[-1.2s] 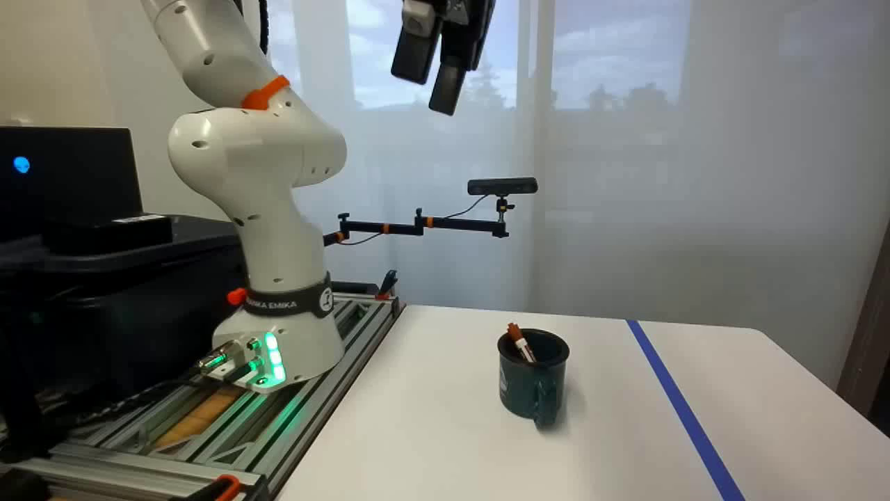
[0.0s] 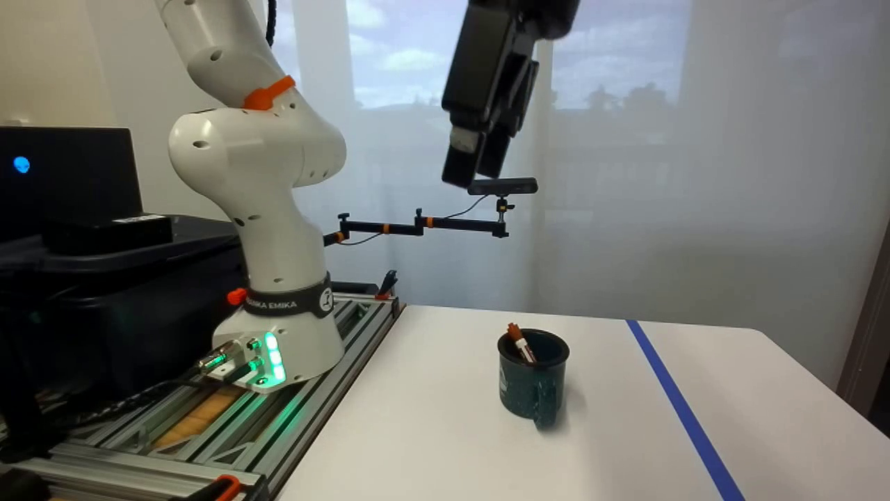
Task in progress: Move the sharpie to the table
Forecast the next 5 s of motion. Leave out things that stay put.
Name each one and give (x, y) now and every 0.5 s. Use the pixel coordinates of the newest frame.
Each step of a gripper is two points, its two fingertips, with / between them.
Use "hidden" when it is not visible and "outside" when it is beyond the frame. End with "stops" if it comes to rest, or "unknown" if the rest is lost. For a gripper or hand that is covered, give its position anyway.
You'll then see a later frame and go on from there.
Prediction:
gripper: (454, 186)/(483, 178) (508, 298)/(542, 266) (527, 291)/(561, 260) (526, 296)/(560, 263) (522, 303)/(556, 268) (517, 324)/(551, 290) (524, 336)/(547, 310) (526, 334)/(540, 318) (518, 340)/(533, 324) (515, 354)/(527, 341) (520, 357)/(531, 344)

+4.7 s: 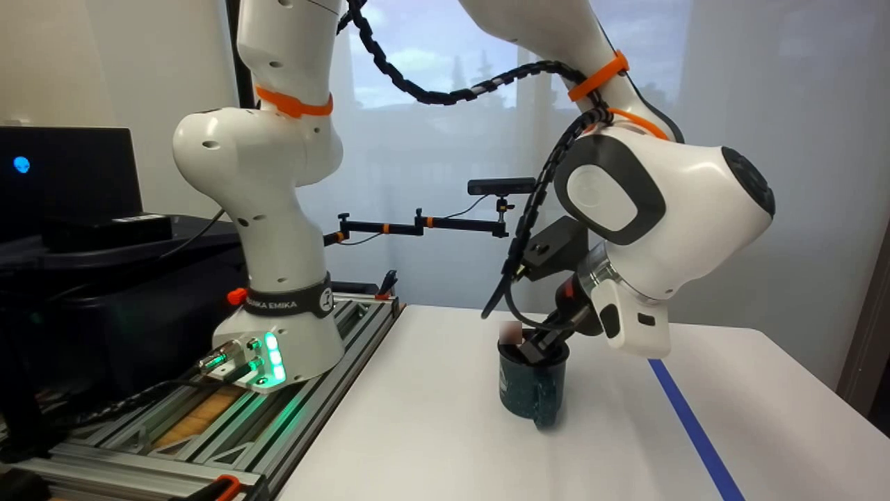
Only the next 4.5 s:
red-capped marker: (530, 359) (533, 357) (542, 333) (574, 297) (611, 341) (590, 417) (550, 457) (537, 467) (534, 474) (527, 482)
dark green mug: (533, 376) (534, 377) (542, 376) (553, 373) stops
gripper: (518, 358)/(530, 345) (519, 356)/(528, 345) (526, 341)/(532, 334) (558, 282)/(564, 276) (606, 336)/(611, 327) (561, 418)/(569, 408) (529, 454)/(538, 444) (518, 460)/(532, 440) (547, 396)/(567, 350) (573, 324)/(569, 285)

